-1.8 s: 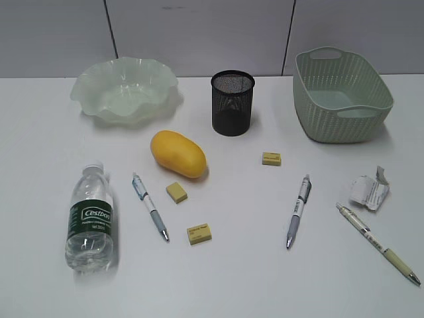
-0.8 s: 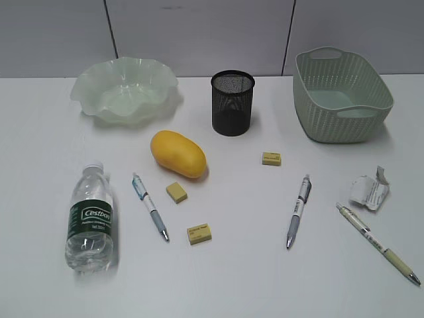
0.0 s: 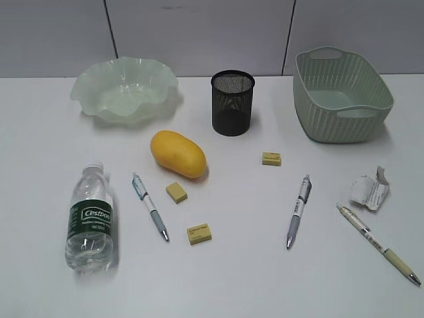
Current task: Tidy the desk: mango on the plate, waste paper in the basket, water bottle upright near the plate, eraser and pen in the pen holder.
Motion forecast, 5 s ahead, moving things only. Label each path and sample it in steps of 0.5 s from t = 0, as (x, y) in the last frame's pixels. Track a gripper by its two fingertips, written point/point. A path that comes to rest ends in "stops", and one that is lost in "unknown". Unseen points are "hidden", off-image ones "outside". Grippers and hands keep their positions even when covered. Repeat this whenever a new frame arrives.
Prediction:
yellow mango: (178, 154) (178, 154) (178, 154) (178, 154) (178, 154) (178, 154) (179, 153) (181, 153) (181, 152) (171, 152) (157, 150)
robot's left gripper: outside outside outside (52, 130)/(97, 117) (136, 123)/(171, 107) (150, 147)/(181, 128) (159, 157)/(188, 137) (164, 160)/(191, 139) (165, 160)/(190, 140) (151, 156)/(179, 142) (141, 148)/(172, 137)

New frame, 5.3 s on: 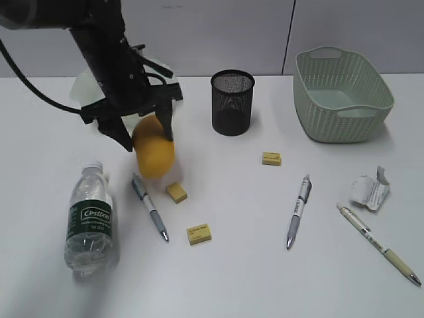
yellow mango: (153, 146) (147, 95) (121, 45) (93, 40) (111, 65) (120, 84) (121, 91) stops
robot's left gripper: (134, 144)/(168, 136) (127, 95)/(163, 86) (98, 41)/(131, 30) (77, 40)/(107, 31) (98, 69)/(125, 65) (103, 80)/(132, 76) (107, 64)/(132, 60) (85, 73)/(120, 70) (68, 80)/(107, 79) (60, 68)/(97, 66) outside

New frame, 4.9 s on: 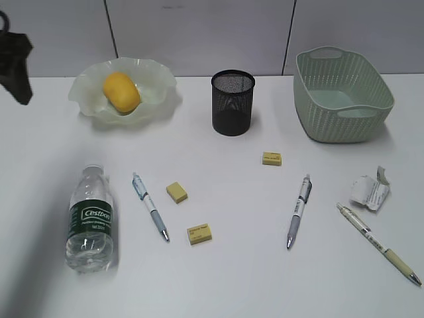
crumpled white paper: (370, 190) (370, 190) (370, 190) (370, 190) (370, 190) (370, 190) (370, 190) (369, 190) (365, 187) (380, 147) (366, 113)
robot's left gripper: outside/(17, 97) outside outside stops
robot's right gripper: outside outside outside outside outside (395, 166)/(422, 167) (372, 163)/(396, 162) (373, 174)/(393, 173) (383, 177)/(384, 177) (399, 133)/(400, 133) (391, 43)/(392, 44)

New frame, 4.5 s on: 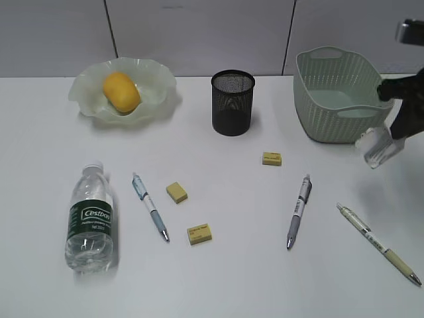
crumpled white paper: (380, 146) (365, 112) (350, 78) (341, 92) (338, 104) stops
robot's right gripper: (399, 129)/(400, 129) (390, 43)/(391, 43) (363, 47)/(367, 47) (357, 52)/(393, 55) (389, 16)/outside outside outside stops

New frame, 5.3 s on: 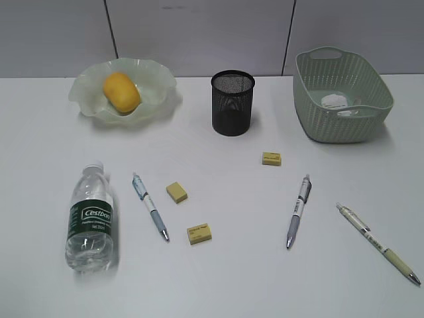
clear water bottle with green label: (90, 218) (90, 218) (90, 218) (90, 218) (90, 218) (92, 217) (91, 219) (76, 188) (57, 124) (39, 93) (45, 95)
robot's left gripper: outside outside (3, 179)/(53, 166) (59, 195)/(102, 182) (68, 194)/(109, 183) (74, 205)/(115, 196) (79, 211)/(113, 203) (68, 184)/(104, 179) (44, 106)/(79, 102) (21, 78)/(52, 79) (27, 73)/(57, 75)

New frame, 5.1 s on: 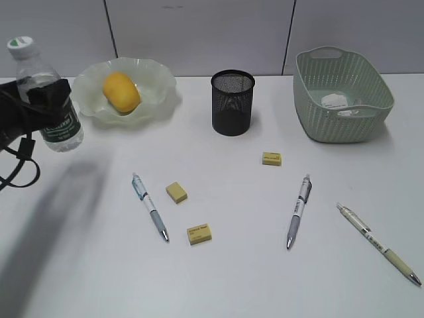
clear water bottle with green label: (49, 97) (84, 108) (91, 111) (93, 112) stops
robot's left gripper: (36, 83)/(65, 84) (75, 93)/(100, 96) (81, 98)/(105, 101) (81, 94)/(110, 99) (68, 103)/(99, 110) (28, 109)/(61, 116) outside outside stops

